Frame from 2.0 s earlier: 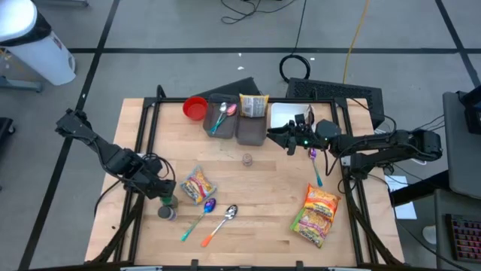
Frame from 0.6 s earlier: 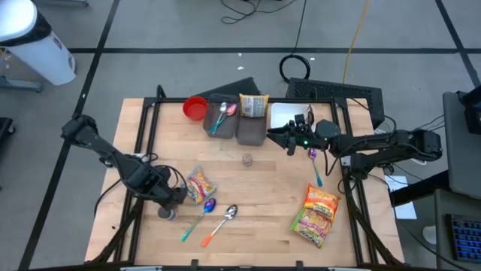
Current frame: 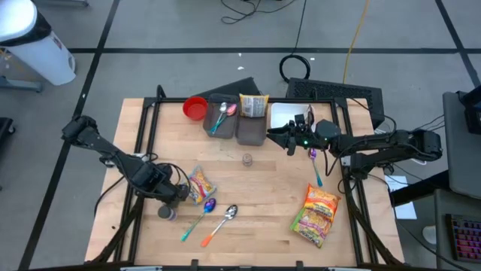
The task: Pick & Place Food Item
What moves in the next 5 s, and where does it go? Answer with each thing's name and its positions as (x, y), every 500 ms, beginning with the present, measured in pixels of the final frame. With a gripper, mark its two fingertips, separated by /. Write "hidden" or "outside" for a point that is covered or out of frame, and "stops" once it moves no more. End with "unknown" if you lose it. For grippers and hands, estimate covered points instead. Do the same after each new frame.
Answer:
green-lidded spice jar: (169, 201) (169, 201) (169, 201) (169, 201) (170, 200) (168, 196) (166, 191) (167, 180) (183, 162) (208, 151) (230, 153)
robot's left gripper: (160, 196)/(175, 197) (161, 196)/(174, 198) (161, 198)/(173, 199) (161, 200)/(172, 201) (162, 196)/(172, 198) (159, 192)/(170, 195) (157, 187)/(167, 189) (158, 179)/(168, 182) (171, 159)/(179, 164) (207, 146)/(213, 154) (228, 143)/(232, 153)
robot's right gripper: (266, 134)/(267, 130) (266, 134)/(267, 130) (266, 134)/(267, 130) (266, 134)/(267, 131) (266, 134)/(267, 131) (266, 134)/(267, 130) (266, 134)/(267, 130) (266, 134)/(267, 130) (263, 151)/(263, 144) (264, 156)/(263, 149) (257, 161)/(257, 151)

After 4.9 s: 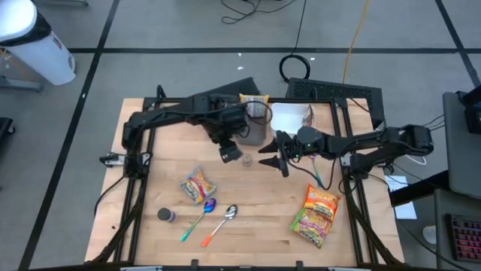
green-lidded spice jar: (228, 152) (240, 158) (247, 159) (250, 159) (251, 158) (251, 157) (250, 157) (248, 145) (266, 123) (275, 116) (277, 114)
robot's left gripper: (225, 143)/(229, 153) (232, 150)/(235, 160) (243, 150)/(245, 162) (247, 152)/(248, 163) (247, 150)/(248, 162) (247, 149)/(249, 160) (248, 141)/(253, 157) (239, 118)/(244, 130) (223, 99)/(231, 110) (265, 115)/(270, 128) (277, 108)/(281, 120)
robot's right gripper: (259, 161)/(258, 152) (254, 162)/(253, 148) (253, 165)/(250, 151) (251, 167)/(248, 154) (251, 168)/(248, 157) (251, 166)/(249, 159) (250, 164)/(248, 157) (250, 156)/(249, 149) (264, 133)/(262, 126) (273, 128)/(271, 121) (275, 126)/(273, 118)

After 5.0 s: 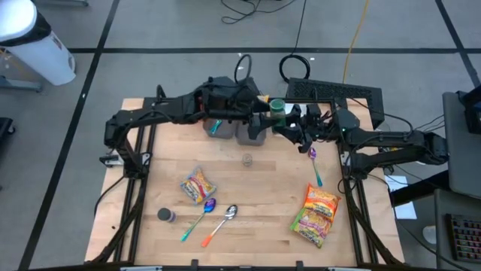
green-lidded spice jar: (277, 114) (283, 111) (283, 111) (277, 114) (272, 116) (268, 124) (263, 134) (261, 139) (259, 139) stops
robot's left gripper: (277, 108)/(281, 120) (288, 110)/(292, 121) (289, 109)/(292, 120) (289, 110)/(291, 118) (281, 112)/(284, 121) (266, 129)/(269, 138) (267, 136)/(270, 145) (264, 139)/(267, 149) (260, 141)/(263, 150) (259, 144)/(262, 153) (259, 146)/(263, 154)
robot's right gripper: (275, 126)/(273, 118) (279, 124)/(276, 116) (279, 124)/(276, 117) (278, 126)/(275, 118) (274, 140)/(269, 128) (279, 143)/(276, 128) (271, 139)/(266, 124) (271, 139)/(265, 126) (266, 140)/(260, 127) (261, 143)/(256, 131) (263, 146)/(257, 134)

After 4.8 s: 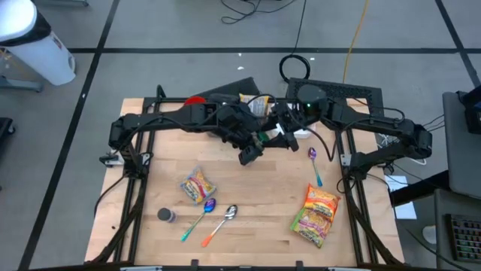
green-lidded spice jar: (258, 142) (258, 143) (258, 143) (258, 143) (258, 143) (258, 144) (258, 145) (258, 142) (262, 136) (274, 117) (280, 91)
robot's left gripper: (259, 145)/(263, 154) (259, 146)/(263, 154) (259, 146)/(263, 154) (259, 146)/(263, 154) (261, 145)/(264, 154) (263, 143)/(266, 153) (263, 142)/(267, 154) (262, 139)/(267, 151) (258, 129)/(262, 139) (246, 111)/(253, 119) (228, 82)/(233, 92)
robot's right gripper: (262, 145)/(257, 132) (262, 145)/(257, 133) (262, 144)/(257, 134) (261, 143)/(258, 135) (261, 143)/(258, 135) (261, 143)/(258, 135) (261, 143)/(258, 135) (262, 139)/(259, 131) (267, 134)/(265, 127) (278, 117)/(277, 110) (280, 89)/(283, 81)

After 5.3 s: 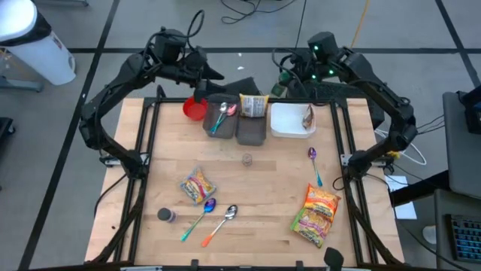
green-lidded spice jar: (282, 84) (279, 96) (281, 99) (283, 103) (282, 104) (280, 104) (279, 104) (277, 104) stops
robot's left gripper: (225, 79)/(226, 90) (224, 99)/(225, 108) (210, 107)/(213, 116) (218, 113)/(222, 122) (225, 115)/(229, 123) (217, 113)/(220, 122) (217, 114)/(220, 123) (216, 115)/(220, 123) (216, 112)/(220, 120) (215, 107)/(220, 115) (216, 108)/(220, 115)
robot's right gripper: (280, 83)/(284, 76) (275, 94)/(281, 87) (278, 101)/(283, 94) (278, 104)/(282, 97) (278, 108)/(282, 102) (278, 102)/(283, 96) (273, 103)/(278, 97) (272, 103)/(275, 96) (272, 106)/(274, 99) stops

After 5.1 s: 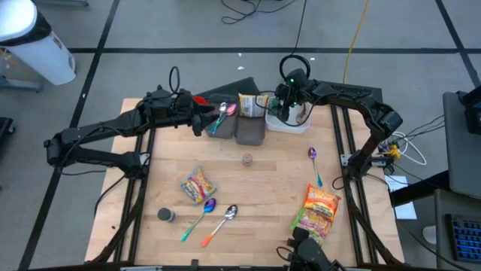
robot's left gripper: (216, 108)/(220, 115) (216, 108)/(220, 116) (210, 108)/(214, 116) (190, 113)/(194, 121) (192, 133)/(196, 141) (197, 157)/(201, 164) (201, 160)/(204, 168) (203, 161)/(207, 169) (203, 161)/(208, 169) (198, 163)/(203, 171) (186, 160)/(193, 166)
robot's right gripper: (272, 107)/(274, 100) (271, 108)/(275, 96) (276, 94)/(282, 82) (276, 85)/(284, 77) (261, 127)/(265, 120) (261, 154)/(266, 144) (280, 153)/(287, 141) (299, 148)/(307, 138) (304, 150)/(311, 140) (295, 151)/(301, 141) (287, 150)/(292, 140)

